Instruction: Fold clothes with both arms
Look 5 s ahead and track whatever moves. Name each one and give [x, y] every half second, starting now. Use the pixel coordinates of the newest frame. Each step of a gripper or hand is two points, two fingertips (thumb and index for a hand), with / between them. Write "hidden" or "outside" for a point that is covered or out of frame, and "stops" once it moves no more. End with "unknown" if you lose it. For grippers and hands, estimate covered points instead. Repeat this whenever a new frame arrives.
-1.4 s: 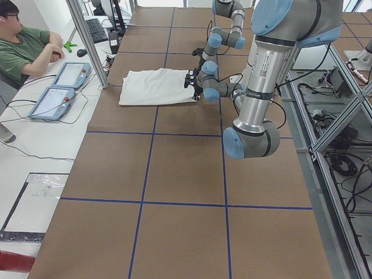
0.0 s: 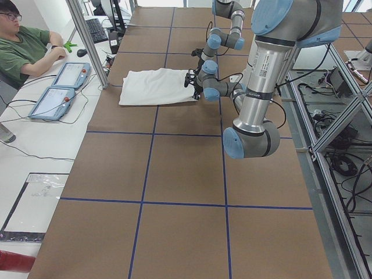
white cloth: [159, 87] [167, 87] [174, 86] [178, 86] [175, 87] [172, 88] [169, 88] stops
human hand on the left: [63, 49]/[66, 55] [63, 49]/[67, 55] [64, 49]/[68, 55] [61, 48]/[65, 52] [47, 42]/[52, 45] [33, 36]/[35, 37] [17, 29]/[13, 29] [13, 32]/[9, 30] [13, 35]/[9, 33] stops
robot's left gripper: [194, 98]/[194, 97] [197, 88]/[197, 88] [207, 72]/[207, 72] [196, 73]/[196, 72] [176, 80]/[176, 80] [163, 88]/[163, 87] [155, 91]/[155, 90] [145, 92]/[150, 85] [138, 98]/[146, 89] stops
robot's right gripper: [196, 80]/[196, 80] [200, 67]/[201, 67] [210, 51]/[211, 51] [197, 52]/[198, 52] [178, 59]/[178, 59] [172, 65]/[173, 65] [169, 68]/[169, 68] [161, 70]/[167, 67] [157, 78]/[166, 73] [156, 83]/[165, 79] [156, 86]/[164, 83]

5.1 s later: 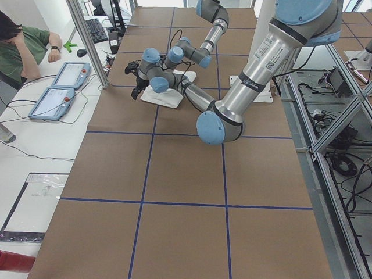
white cloth: [169, 88] [167, 88] [165, 87] [164, 87] [163, 86] stops
robot's left gripper: [134, 99]/[143, 90] [130, 101]/[140, 93] [130, 101]/[140, 93] [130, 101]/[140, 93] [130, 102]/[140, 93] [133, 99]/[143, 90] [132, 109]/[145, 100] [131, 148]/[146, 137] [141, 187]/[152, 170] [153, 203]/[160, 183] [161, 208]/[167, 187]
robot's right gripper: [156, 86]/[163, 84] [156, 87]/[161, 86] [157, 86]/[157, 86] [149, 78]/[149, 78] [146, 77]/[148, 76] [142, 66]/[148, 60] [154, 33]/[156, 25] [173, 7]/[171, 1] [192, 4]/outside [195, 5]/[195, 0] [195, 4]/outside

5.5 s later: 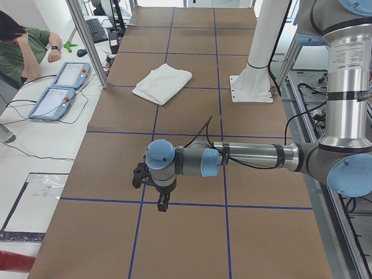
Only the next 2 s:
robot's left gripper: [165, 207]/[170, 185] [165, 205]/[170, 184] [166, 205]/[171, 183] [171, 208]/[176, 187] [173, 209]/[177, 188]

